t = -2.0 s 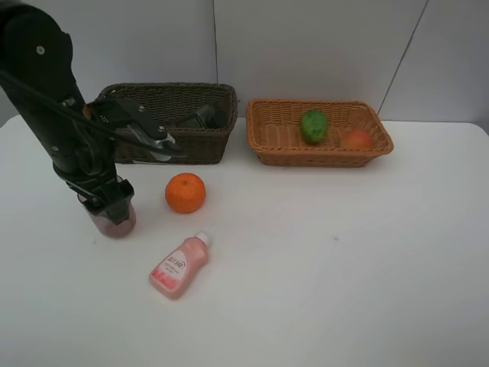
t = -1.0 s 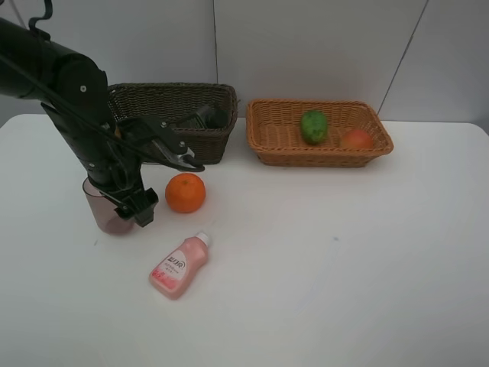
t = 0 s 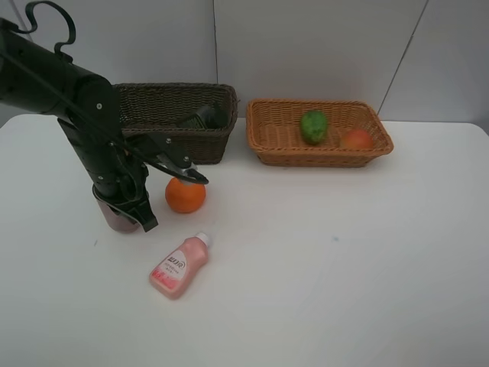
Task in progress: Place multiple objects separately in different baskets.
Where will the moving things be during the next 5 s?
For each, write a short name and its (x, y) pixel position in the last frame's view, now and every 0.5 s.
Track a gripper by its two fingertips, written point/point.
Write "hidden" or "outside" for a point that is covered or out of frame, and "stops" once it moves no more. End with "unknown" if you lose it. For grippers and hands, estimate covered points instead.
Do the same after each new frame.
translucent pink cup: (118, 204) (117, 201) (109, 165) (97, 92) (110, 96) (126, 112) (131, 115) stops
black robot gripper: (127, 214)/(139, 225) (126, 210)/(138, 221) (121, 173)/(133, 181) (114, 99)/(125, 103) (124, 103)/(133, 105) (135, 119)/(145, 121) (132, 108)/(160, 112) (132, 97)/(176, 104) (150, 126)/(199, 134) (151, 165)/(202, 174) (154, 174)/(205, 180)

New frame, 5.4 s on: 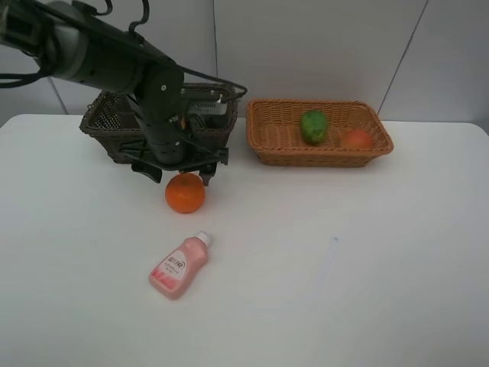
orange: (185, 193) (185, 193) (184, 193) (182, 193) (181, 193) (179, 191) (176, 187) (233, 148) (290, 108) (290, 115) (293, 125)
black robot gripper: (157, 183)/(206, 186) (157, 178)/(204, 181) (158, 184)/(204, 188) (160, 192)/(205, 197) (160, 197)/(204, 201) (157, 195)/(202, 201) (154, 191)/(199, 198) (214, 150)/(253, 157) (274, 109)/(307, 117) (275, 117)/(307, 127) (273, 119)/(306, 129)

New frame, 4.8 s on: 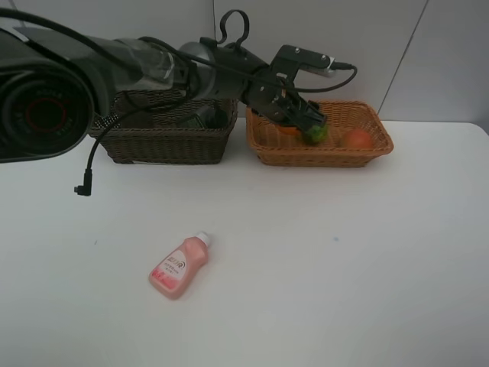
orange: (290, 120) (298, 132) (303, 140) stops
black robot gripper: (275, 122)/(306, 132) (270, 114)/(306, 125) (256, 114)/(297, 130) (210, 161)/(255, 187) (175, 211)/(219, 240) (166, 233)/(210, 263) (164, 246)/(207, 275) (166, 249)/(199, 281) (173, 249)/(188, 279) (159, 248)/(198, 250) (144, 250)/(212, 237)

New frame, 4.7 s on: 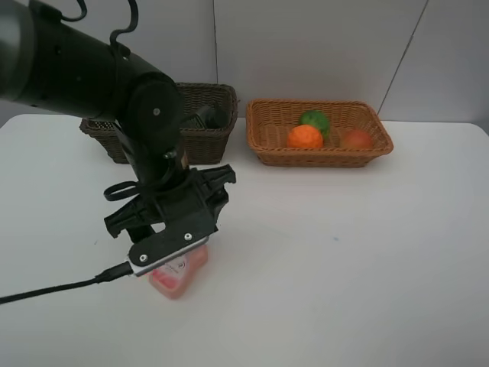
pink bottle with white cap: (180, 265) (180, 265) (180, 265) (180, 265) (180, 265) (180, 265) (180, 266) (181, 268) (181, 269) (182, 270) (195, 266)
black robot gripper: (142, 248)/(212, 229) (145, 251)/(211, 244) (149, 253)/(209, 259) (151, 255)/(208, 271) (152, 257)/(209, 273) (152, 258)/(209, 274) (154, 263)/(207, 280) (161, 267)/(200, 281) (162, 269)/(200, 282) (162, 270)/(201, 283) (175, 269)/(216, 275)

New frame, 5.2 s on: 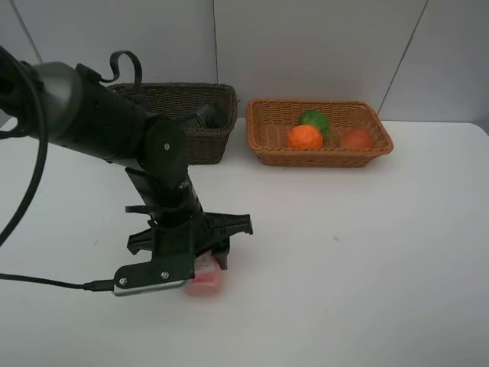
translucent pink cup: (134, 116) (134, 116) (134, 116) (134, 116) (134, 116) (134, 116) (134, 116) (134, 116) (120, 117) stops
pink bottle with white cap: (203, 263) (238, 159) (222, 114) (207, 94) (190, 88) (171, 85) (172, 89) (171, 93) (154, 128) stops
black robot gripper: (183, 269)/(225, 269) (219, 161)/(245, 179) (209, 110)/(236, 124) (194, 89)/(223, 99) (175, 84)/(204, 92) (157, 83)/(185, 89) (158, 87)/(186, 93) (158, 90)/(187, 96) (159, 95)/(198, 96) (122, 71)/(166, 67) outside

